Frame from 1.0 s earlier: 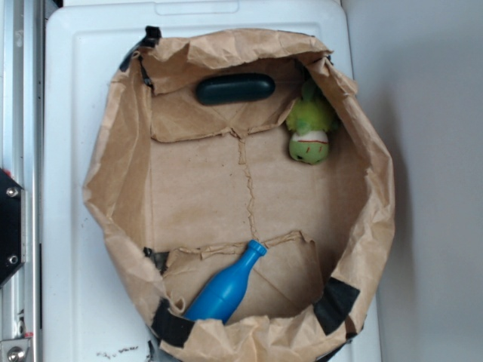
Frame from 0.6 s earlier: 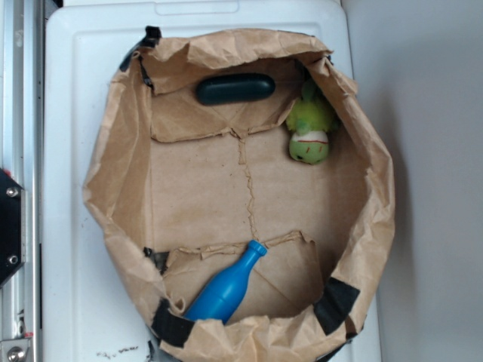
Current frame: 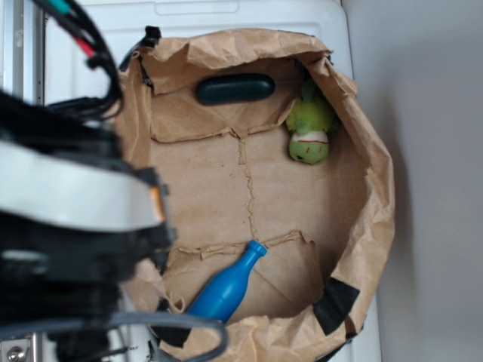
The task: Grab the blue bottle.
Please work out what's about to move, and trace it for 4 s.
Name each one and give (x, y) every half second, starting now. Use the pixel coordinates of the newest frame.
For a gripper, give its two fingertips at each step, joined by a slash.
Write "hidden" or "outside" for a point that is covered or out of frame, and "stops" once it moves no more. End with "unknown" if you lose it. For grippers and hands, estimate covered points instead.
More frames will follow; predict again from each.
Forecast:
blue plastic bottle: (222, 291) (222, 291) (222, 291) (222, 291) (222, 291) (222, 291) (222, 291) (219, 290) (207, 287)
black robot gripper: (94, 271)/(140, 305) (167, 231)/(211, 271) (185, 213)/(226, 255) (217, 203)/(254, 240) (239, 200)/(276, 236) (224, 214)/(262, 252) (205, 230)/(243, 268) (204, 253)/(236, 285) (205, 255)/(229, 278)

